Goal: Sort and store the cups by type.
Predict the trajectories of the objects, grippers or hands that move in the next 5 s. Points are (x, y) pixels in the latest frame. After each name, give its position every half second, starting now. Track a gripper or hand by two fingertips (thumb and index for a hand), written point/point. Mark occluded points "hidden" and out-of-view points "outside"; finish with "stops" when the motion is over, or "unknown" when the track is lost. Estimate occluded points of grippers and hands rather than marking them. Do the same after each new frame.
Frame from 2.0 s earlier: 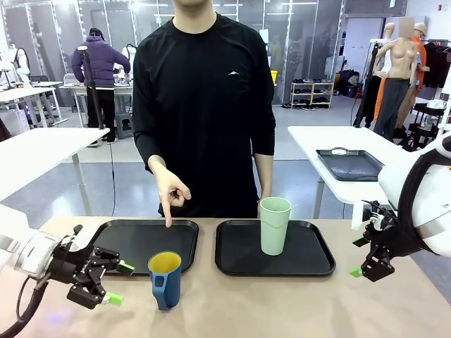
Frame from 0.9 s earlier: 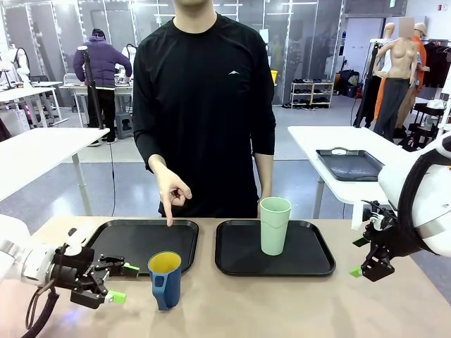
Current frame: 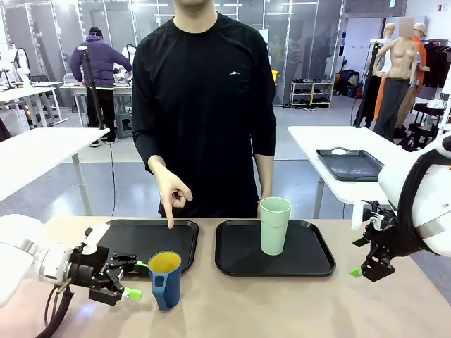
blue mug with yellow interior: (165, 280) (165, 280) (165, 280) (165, 280) (165, 280) (166, 281) (167, 281) (164, 278) (154, 265) (151, 265) (149, 259)
hand on the left: (190, 199)/(171, 227) (190, 199)/(171, 227) (190, 199)/(171, 227) (191, 199)/(171, 227) (191, 200)/(171, 228) (180, 203)/(167, 223) (167, 207)/(161, 216) (163, 215)/(160, 219) stops
robot's left gripper: (141, 296)/(150, 271) (149, 296)/(157, 270) (156, 292)/(162, 267) (163, 293)/(169, 268) (169, 291)/(177, 266) (175, 291)/(181, 275) (174, 292)/(181, 272) (172, 289)/(179, 268) (162, 276)/(169, 254) stops

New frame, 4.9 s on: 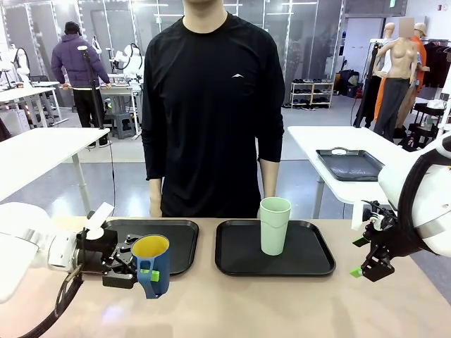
blue mug with yellow interior: (151, 265) (141, 233) (137, 210) (137, 207) (137, 216) (137, 227) stops
hand on the left: (161, 216)/(159, 221) (159, 215)/(157, 221) (158, 215)/(156, 220) (157, 215)/(155, 220) (154, 215)/(152, 220) (151, 215)/(149, 221) (148, 215)/(147, 222) (147, 214)/(145, 221) (146, 214)/(144, 220) (144, 213)/(142, 220) (142, 213)/(140, 220)
hand on the right: (258, 218)/(264, 223) (256, 218)/(261, 223) (254, 217)/(259, 222) (251, 217)/(256, 222) (247, 217)/(252, 222) (245, 217)/(250, 222) (245, 217)/(249, 222) (243, 217)/(247, 222) (241, 217)/(245, 222) (239, 217)/(243, 222) (237, 217)/(241, 222)
robot's left gripper: (160, 276)/(168, 254) (152, 245)/(155, 227) (148, 214)/(148, 199) (147, 211)/(146, 198) (147, 219)/(145, 206) (146, 233)/(145, 219) (147, 235)/(146, 221) (145, 239)/(144, 222) (140, 238)/(138, 221) (134, 239)/(132, 222) (112, 243)/(110, 226)

